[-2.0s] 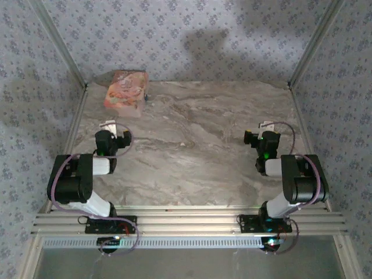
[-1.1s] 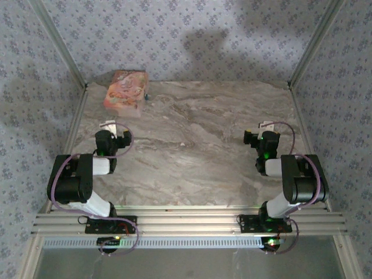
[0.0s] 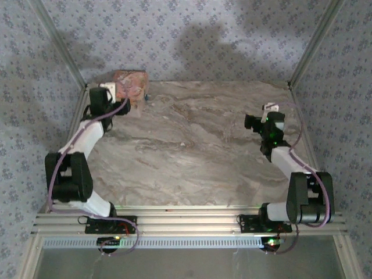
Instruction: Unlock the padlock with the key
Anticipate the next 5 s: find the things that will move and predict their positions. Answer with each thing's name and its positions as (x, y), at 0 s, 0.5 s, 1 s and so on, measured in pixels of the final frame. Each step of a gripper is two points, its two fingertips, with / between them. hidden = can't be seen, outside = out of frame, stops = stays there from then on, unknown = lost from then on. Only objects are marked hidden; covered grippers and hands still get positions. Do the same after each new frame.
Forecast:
pink illustrated box: (127, 93) (127, 93) (133, 105) (136, 121) (135, 121) (136, 121) (132, 124) (143, 123) (158, 121) (168, 119) (169, 119)
small blue padlock: (146, 97) (146, 97) (151, 109) (150, 131) (149, 133) (152, 133) (146, 137) (152, 138) (162, 138) (167, 137) (167, 137)
robot's left gripper: (110, 103)/(126, 102) (130, 101)/(138, 100) (138, 113)/(144, 113) (117, 134)/(129, 131) (118, 146)/(125, 137) (123, 141)/(125, 137) (113, 144)/(117, 139) (114, 143)/(118, 137) (133, 131)/(139, 126) (142, 124)/(149, 119) (139, 126)/(146, 121)
robot's right gripper: (250, 115)/(271, 118) (227, 114)/(246, 116) (220, 117)/(239, 119) (206, 113)/(226, 113) (181, 107)/(200, 106) (164, 106)/(181, 105) (151, 111)/(165, 110) (150, 115)/(157, 114) (176, 120)/(184, 120) (185, 124)/(195, 123) (194, 100)/(206, 100)

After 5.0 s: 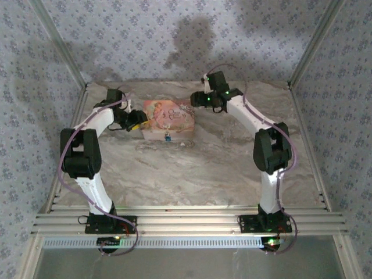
robot's left gripper: (139, 126)/(146, 121) (136, 127)/(144, 122) (136, 127)/(144, 122) (136, 126)/(144, 122) (135, 127)/(143, 122) (133, 129)/(141, 125) (131, 129)/(139, 125) (129, 135)/(137, 131) (132, 144)/(139, 139) (136, 140)/(144, 137) (151, 134)/(159, 136)
robot's right gripper: (193, 101)/(206, 101) (205, 100)/(217, 100) (208, 97)/(219, 98) (212, 93)/(220, 94) (210, 92)/(217, 93) (212, 94)/(216, 96) (214, 96)/(215, 97) (210, 111)/(210, 111) (213, 129)/(213, 129) (209, 125)/(209, 125) (196, 127)/(196, 127)

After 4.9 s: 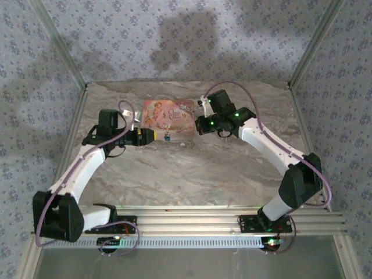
robot's left gripper: (149, 135)/(156, 135) (167, 142)/(173, 147) (164, 146)/(170, 151) (166, 145)/(171, 149) (172, 148)/(177, 153) (178, 142)/(180, 146) (182, 147)/(182, 147) (176, 142)/(176, 142) (174, 138)/(174, 138) stops
robot's right gripper: (198, 126)/(198, 126) (186, 136)/(186, 136) (179, 141)/(179, 141) (180, 139)/(180, 139) (180, 140)/(180, 140) (179, 140)/(179, 140) (180, 142)/(180, 142) (184, 141)/(189, 141) (180, 143)/(184, 142) (174, 144)/(177, 144) (169, 144)/(173, 142)

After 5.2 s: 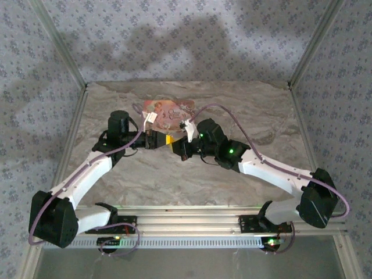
small metal key: hidden (175, 145) (176, 149) (176, 153) (173, 152) (169, 147) (165, 137) (162, 137) stops
robot's left gripper: (173, 140)/(173, 140) (172, 146)/(173, 146) (169, 144)/(171, 145) (172, 148)/(174, 150) (175, 152)/(176, 152) (165, 145)/(165, 145) (162, 134)/(162, 134) (159, 137)/(159, 137) (158, 134)/(158, 134) stops
robot's right gripper: (171, 145)/(171, 145) (175, 148)/(175, 148) (179, 155)/(179, 155) (177, 160)/(177, 160) (177, 161)/(177, 161) (185, 143)/(193, 141) (171, 142)/(177, 143) (162, 134)/(166, 136) (163, 132)/(163, 132) stops

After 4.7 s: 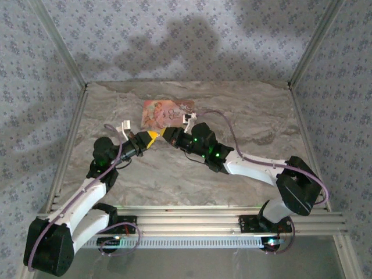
robot's left gripper: (156, 134)/(156, 134) (156, 137)/(156, 137) (155, 136)/(155, 136) (153, 136)/(153, 136) (153, 137)/(153, 137) (145, 142)/(147, 138) (149, 145)/(154, 145) (157, 147)/(165, 150) (169, 142)/(172, 143) (173, 139)/(176, 141) (174, 139)/(177, 142)
robot's right gripper: (161, 132)/(161, 132) (161, 135)/(162, 136) (159, 133)/(161, 135) (156, 134)/(159, 136) (157, 135)/(157, 135) (163, 136)/(163, 136) (178, 142)/(178, 142) (168, 144)/(168, 144) (172, 140)/(172, 140) (174, 137)/(174, 137) (176, 138)/(176, 138)

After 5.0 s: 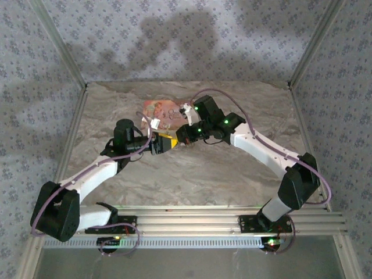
robot's left gripper: (174, 139)/(177, 142) (178, 140)/(180, 142) (181, 144)/(183, 147) (177, 142)/(178, 144) (179, 144)/(179, 144) (179, 143)/(179, 143) (173, 143)/(173, 143) (171, 145)/(171, 145) (168, 145)/(171, 147) (167, 140)/(169, 141) (172, 143)/(173, 144)

